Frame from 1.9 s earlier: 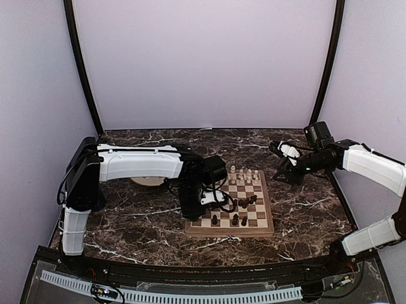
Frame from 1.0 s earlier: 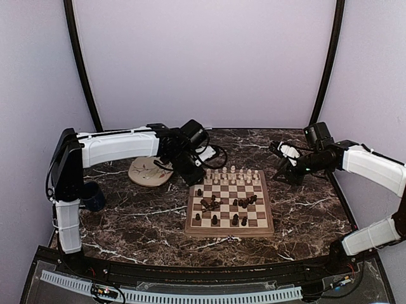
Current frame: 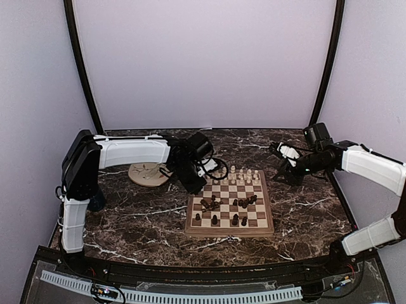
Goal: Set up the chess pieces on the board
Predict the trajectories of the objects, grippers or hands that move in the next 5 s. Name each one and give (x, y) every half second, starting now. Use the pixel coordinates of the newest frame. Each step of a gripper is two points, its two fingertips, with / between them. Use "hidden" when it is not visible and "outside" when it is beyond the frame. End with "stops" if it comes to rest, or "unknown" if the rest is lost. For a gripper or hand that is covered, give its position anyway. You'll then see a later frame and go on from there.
dark chess knight: hidden (197, 198) (202, 206) (206, 214) (207, 217) stops
dark chess rook: (204, 203) (204, 203) hidden hidden hidden hidden hidden hidden hidden (217, 201) (221, 201)
robot's left gripper: (197, 189)/(199, 191) (198, 192)/(200, 194) (206, 204)/(207, 207) (209, 210)/(210, 213) (208, 214)/(210, 219) (207, 206)/(209, 213) (205, 202)/(207, 208) (203, 206)/(205, 212) (205, 207)/(206, 210) (206, 200)/(207, 204) (210, 198)/(211, 201)
robot's right gripper: (274, 179)/(278, 171) (274, 179)/(278, 171) (274, 180)/(278, 172) (274, 180)/(278, 172) (274, 180)/(278, 172) (273, 181)/(278, 173) (273, 181)/(278, 173) (273, 181)/(277, 173) (272, 182)/(276, 175) (255, 162)/(258, 159) (239, 177)/(241, 177)

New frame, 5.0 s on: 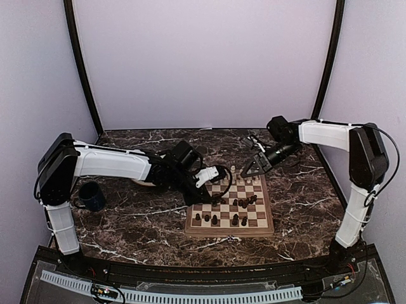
dark chess rook: (221, 201) (223, 198) (224, 196) (224, 196) (226, 187) (240, 180) (258, 186) (259, 206) (261, 213) stops
robot's right gripper: (242, 176)/(244, 176) (226, 186)/(228, 187) (222, 189)/(224, 189) (222, 188)/(223, 189) (225, 184)/(226, 184) (235, 179)/(236, 178) (262, 182)/(263, 181) (260, 207)/(260, 205) (262, 215)/(262, 213) (262, 215)/(262, 210) (260, 192)/(262, 185)

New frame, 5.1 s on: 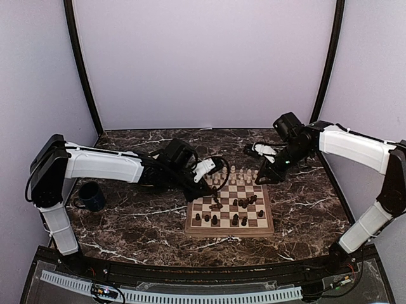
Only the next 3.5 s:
dark brown chess piece: (215, 193) (222, 174) (225, 163) (226, 161) (228, 161) (230, 158) (234, 155) (235, 153)
robot's left gripper: (210, 190)/(212, 193) (215, 172)/(217, 175) (219, 162)/(221, 164) (220, 162)/(222, 164) (222, 161)/(224, 163) (220, 161)/(222, 163) (218, 166)/(221, 169) (206, 176)/(208, 178)
robot's right gripper: (256, 183)/(259, 176) (238, 170)/(240, 169) (233, 160)/(232, 167) (231, 161)/(229, 170) (231, 158)/(229, 163) (232, 159)/(231, 161) (233, 158)/(233, 160) (242, 160)/(243, 163)

